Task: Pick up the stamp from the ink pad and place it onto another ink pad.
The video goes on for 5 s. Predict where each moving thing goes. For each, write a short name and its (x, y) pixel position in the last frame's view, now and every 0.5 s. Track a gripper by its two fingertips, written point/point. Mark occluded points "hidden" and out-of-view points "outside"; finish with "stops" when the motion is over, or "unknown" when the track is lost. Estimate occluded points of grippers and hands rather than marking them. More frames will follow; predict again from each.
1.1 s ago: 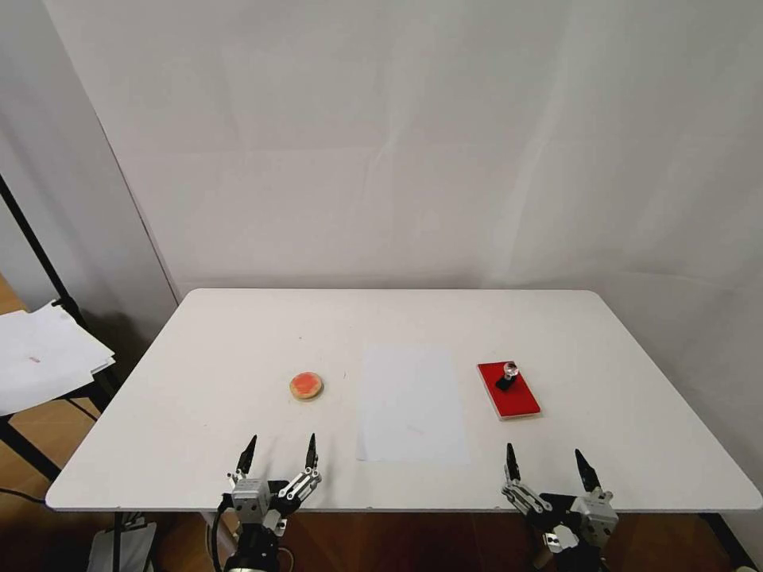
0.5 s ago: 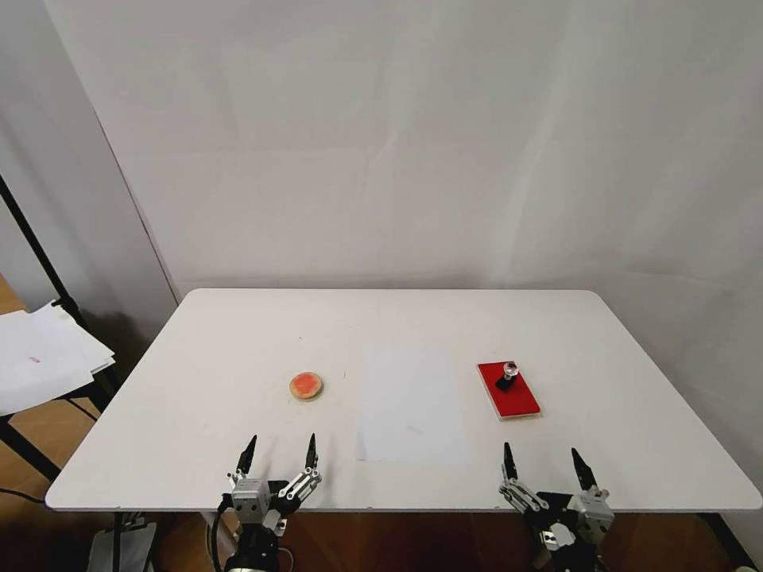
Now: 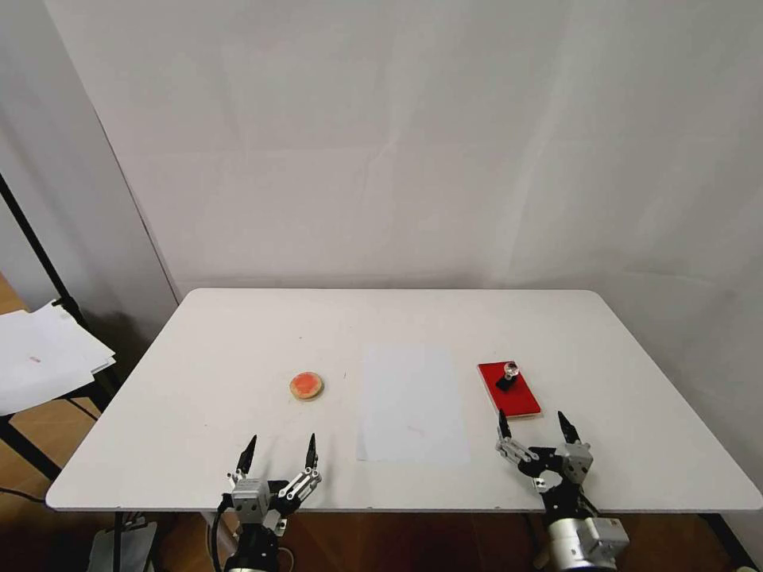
black stamp with silver knob: (508, 377) (508, 377) (508, 377) (507, 377) (497, 373) (474, 365) (447, 376) (419, 391) (396, 403) (392, 394) (379, 357)
right gripper: (501, 409)/(559, 411) (484, 397)/(536, 394) (479, 377)/(530, 375) (487, 371)/(520, 369) (486, 367)/(504, 366) (469, 360)/(479, 360) (443, 371)/(452, 371) (415, 386)/(424, 386) (391, 398)/(401, 398) (387, 389)/(397, 388) (374, 352)/(384, 351)

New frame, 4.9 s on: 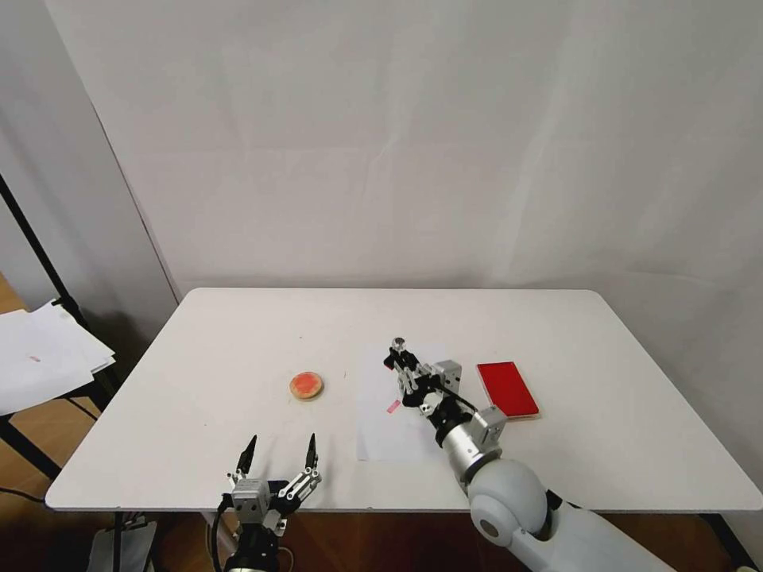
black stamp with silver knob: (396, 354) (322, 367) (295, 370) (299, 372) (301, 374) stops
right gripper: (391, 349)/(401, 348) (316, 363)/(326, 362) (289, 368)/(299, 365) (293, 370)/(302, 368) (290, 373)/(309, 366) (286, 377)/(316, 363) (377, 390)/(422, 379) (468, 403)/(527, 395) (485, 414)/(547, 409) (482, 425)/(544, 422) (480, 434)/(542, 433)

